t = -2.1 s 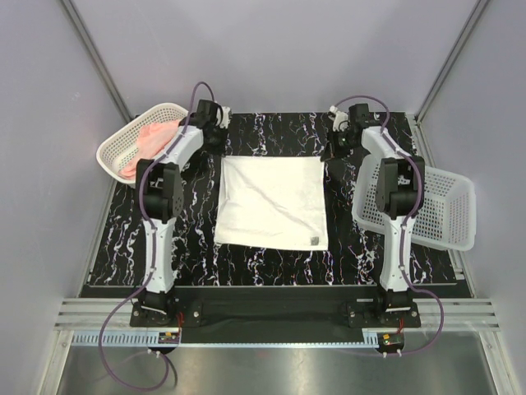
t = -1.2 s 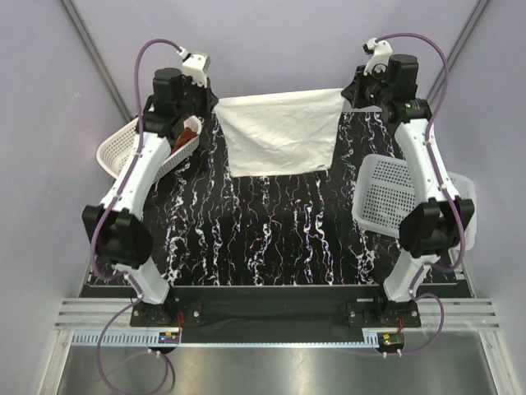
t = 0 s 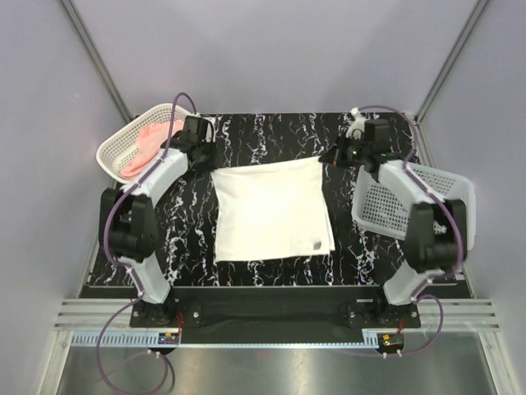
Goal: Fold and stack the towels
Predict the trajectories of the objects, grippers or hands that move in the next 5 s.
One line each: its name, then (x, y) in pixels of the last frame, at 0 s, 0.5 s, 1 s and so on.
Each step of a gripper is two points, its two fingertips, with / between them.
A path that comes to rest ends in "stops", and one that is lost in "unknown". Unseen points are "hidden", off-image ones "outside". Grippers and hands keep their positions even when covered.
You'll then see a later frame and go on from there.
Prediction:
white towel: (273, 211) (268, 197) stops
robot's left gripper: (213, 167)/(213, 167) (209, 141)/(221, 142) (222, 178)/(227, 178) (210, 187)/(218, 186) (198, 189)/(209, 187) (193, 207)/(205, 204) (199, 218)/(209, 215) (207, 225)/(214, 222) (213, 224)/(213, 224) (214, 221)/(214, 221) (217, 220)/(217, 220)
robot's right gripper: (321, 159)/(321, 159) (316, 135)/(323, 136) (312, 170)/(317, 171) (310, 199)/(314, 199) (318, 216)/(322, 217) (306, 223)/(311, 224) (315, 226)/(320, 227) (320, 228)/(324, 228) (321, 229)/(321, 229) (321, 225)/(321, 225) (327, 219)/(327, 219)

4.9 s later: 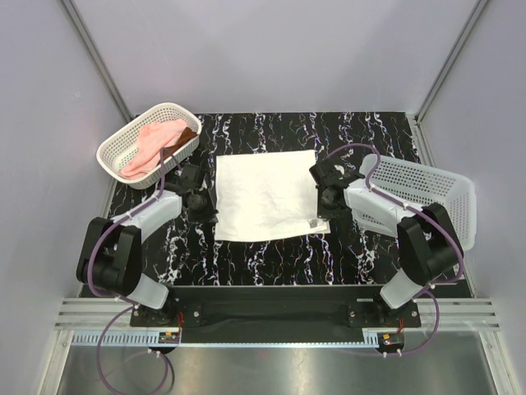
robot's left gripper: (217, 220)/(217, 220) (220, 224)/(220, 224) (226, 209)/(226, 209) (227, 222)/(227, 222) (218, 220)/(218, 220) (202, 220)/(209, 218) (208, 230)/(215, 228) (211, 226)/(212, 226) (202, 217)/(209, 216) (240, 221)/(246, 221) (240, 226)/(244, 225)
robot's right gripper: (326, 219)/(326, 219) (328, 224)/(328, 224) (329, 210)/(329, 210) (333, 220)/(333, 220) (328, 222)/(328, 222) (319, 226)/(322, 226) (316, 211)/(323, 212) (319, 194)/(326, 195) (319, 159)/(324, 160) (316, 164)/(320, 165) (315, 162)/(318, 163)

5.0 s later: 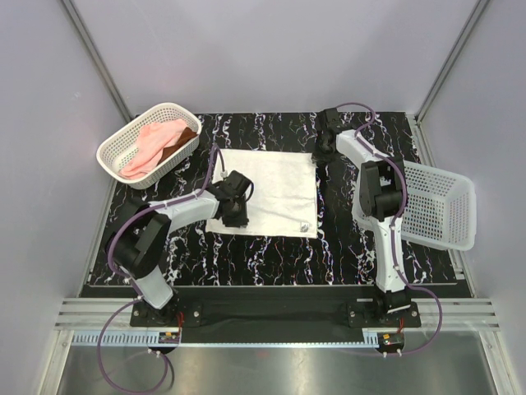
robot's left gripper: (240, 226)/(244, 225) (240, 224)/(245, 223) (240, 221)/(245, 220) (239, 195)/(247, 193) (213, 194)/(221, 192) (205, 208)/(214, 205) (221, 162)/(228, 161) (225, 154)/(228, 153) (223, 155)/(231, 153) (218, 135)/(227, 135) (229, 141)/(238, 146)
robot's right gripper: (315, 162)/(318, 163) (316, 159)/(316, 159) (323, 151)/(323, 151) (325, 157)/(327, 158) (310, 195)/(310, 195) (319, 227)/(319, 227) (324, 229)/(324, 229) (325, 234)/(325, 234) (326, 229)/(329, 229) (316, 135)/(325, 135) (308, 150)/(316, 150)

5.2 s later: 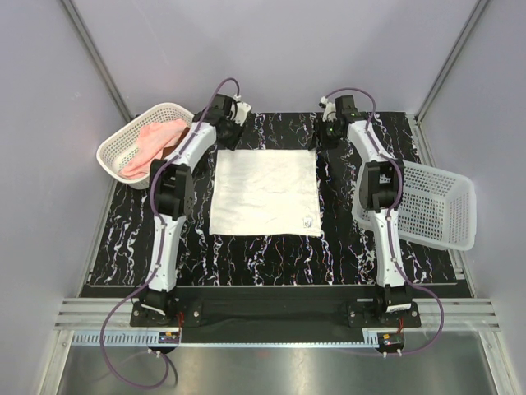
white towel: (265, 193) (265, 193) (265, 193) (265, 193) (265, 193) (265, 192) (264, 187) (265, 189) (264, 191) (264, 203) (263, 209)
robot's left gripper: (225, 142)/(235, 148) (218, 148)/(228, 153) (218, 150)/(227, 154) (214, 153)/(219, 154) (218, 154)/(218, 154) (221, 153)/(221, 153) (218, 141)/(218, 141) (216, 146)/(216, 146) (213, 152)/(213, 152) (210, 181)/(210, 181) (207, 218)/(208, 218)
robot's right gripper: (309, 150)/(316, 150) (309, 152)/(310, 152) (309, 154)/(309, 154) (308, 154)/(308, 154) (307, 154)/(307, 154) (308, 155)/(308, 155) (312, 147)/(312, 147) (316, 151)/(316, 151) (317, 160)/(317, 160) (316, 190)/(316, 190) (317, 223)/(317, 223)

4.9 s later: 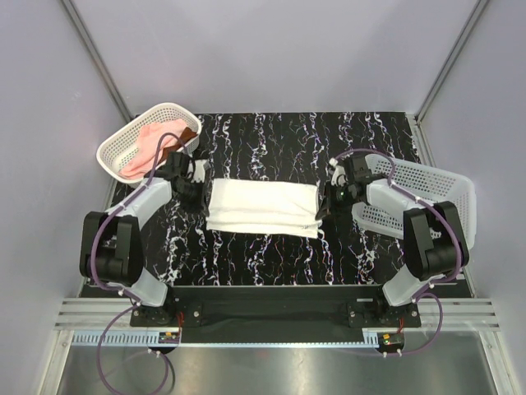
white towel: (263, 208) (264, 213) (264, 213) (264, 213) (264, 213) (264, 214) (262, 218) stops
robot's left gripper: (208, 214)/(208, 214) (202, 216)/(211, 215) (211, 220)/(217, 219) (209, 222)/(216, 221) (213, 222)/(213, 222) (212, 220)/(212, 220) (205, 221)/(205, 221) (194, 220)/(201, 220) (207, 213)/(217, 212) (205, 221)/(214, 219) (213, 225)/(221, 223)
robot's right gripper: (317, 218)/(317, 218) (315, 222)/(322, 223) (311, 228)/(317, 229) (315, 229)/(323, 230) (313, 228)/(318, 229) (316, 230)/(316, 230) (315, 241)/(315, 241) (315, 233)/(319, 234) (307, 210)/(309, 211) (310, 210)/(313, 210) (301, 241)/(303, 242)

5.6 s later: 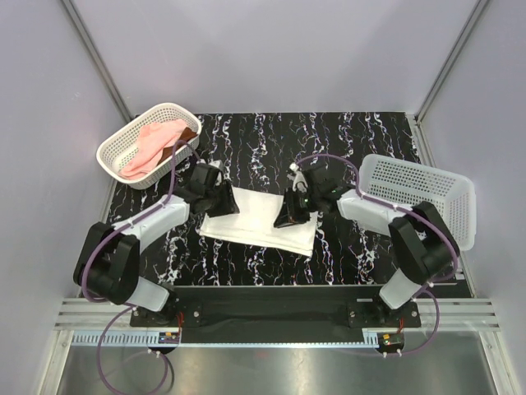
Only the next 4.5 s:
white towel: (260, 219) (261, 221) (261, 222) (261, 221) (261, 221) (263, 221) (276, 216) (319, 200) (371, 185) (395, 184)
robot's left gripper: (228, 212)/(237, 210) (208, 223)/(218, 218) (208, 197)/(219, 192) (198, 205)/(211, 199) (199, 213)/(213, 208) (199, 212)/(212, 207) (194, 186)/(208, 182) (198, 186)/(211, 182) stops
robot's right gripper: (276, 225)/(278, 226) (279, 241)/(280, 241) (306, 221)/(306, 221) (308, 218)/(321, 219) (306, 227)/(320, 229) (308, 226)/(309, 226) (318, 212)/(318, 212) (358, 183)/(358, 183) (420, 176)/(420, 176) (452, 185)/(452, 185)

